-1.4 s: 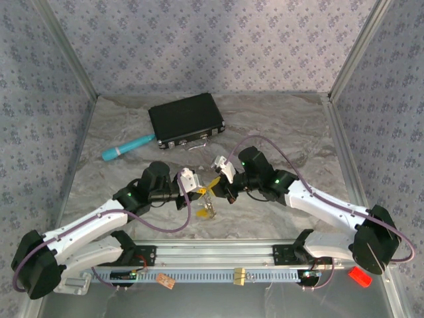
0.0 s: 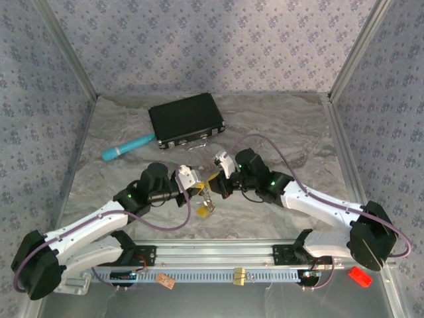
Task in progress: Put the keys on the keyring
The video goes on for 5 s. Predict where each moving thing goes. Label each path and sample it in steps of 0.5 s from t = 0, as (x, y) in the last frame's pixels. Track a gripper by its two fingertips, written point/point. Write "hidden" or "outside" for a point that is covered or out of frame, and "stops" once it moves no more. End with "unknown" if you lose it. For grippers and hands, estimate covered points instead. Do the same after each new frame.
metal keyring disc with tags: (205, 191) (206, 191) (207, 191) (208, 191) (209, 195) (211, 196) (212, 197) stops
key with green tag: (207, 184) (208, 184) (210, 185) (212, 186) (212, 188) (212, 190) stops
robot's left gripper: (204, 184)/(204, 184) (205, 185)/(205, 185) (207, 185)/(207, 185) (207, 185)/(207, 185) (207, 187)/(207, 187) (211, 187)/(211, 187) stops
robot's right gripper: (207, 182)/(208, 182) (214, 185)/(218, 177) (214, 188)/(215, 181) (213, 185)/(213, 185) (211, 189)/(212, 185) (213, 191)/(214, 183) (213, 190)/(213, 185) (214, 190)/(214, 190) (214, 191)/(214, 191) (218, 192)/(219, 184) (216, 191)/(217, 186)

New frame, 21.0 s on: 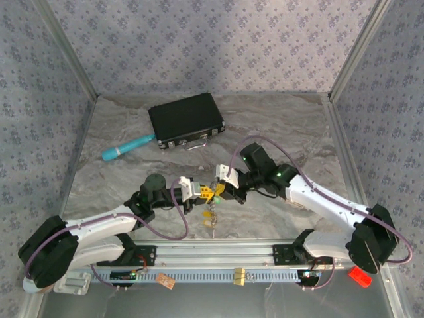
metal keyring disc with tags: (213, 202) (213, 200) (213, 198) (212, 198) (210, 197) (211, 197) (212, 197) (215, 198) (218, 198) (203, 195) (187, 194)
robot's left gripper: (213, 194)/(213, 194) (213, 188)/(213, 191) (211, 191)/(211, 191) (210, 190)/(210, 190) (211, 189)/(211, 189) (212, 189)/(212, 189) (212, 190)/(212, 190) (212, 190)/(212, 190) (211, 188)/(212, 191) (187, 163)/(199, 176) (123, 155)/(143, 154)
robot's right gripper: (216, 194)/(216, 193) (217, 189)/(217, 189) (215, 191)/(215, 190) (218, 191)/(219, 185) (214, 192)/(214, 189) (219, 193)/(220, 186) (216, 197)/(217, 189) (217, 192)/(217, 192) (220, 189)/(220, 189) (212, 186)/(212, 186) (186, 182)/(186, 182)

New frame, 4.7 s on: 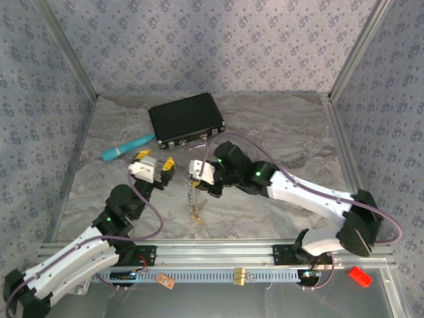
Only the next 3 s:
metal keyring disc with tags: (192, 193) (184, 195) (205, 200) (211, 201) stops
robot's left gripper: (152, 151)/(171, 158) (124, 157)/(144, 155) (128, 158)/(149, 156) (127, 157)/(151, 156) (117, 154)/(140, 151) (121, 157)/(143, 156) (116, 151)/(139, 149)
robot's right gripper: (194, 183)/(194, 183) (203, 188)/(203, 188) (236, 199)/(236, 199) (253, 202)/(253, 195) (277, 153)/(287, 150) (283, 156)/(292, 155) (280, 153)/(301, 152)

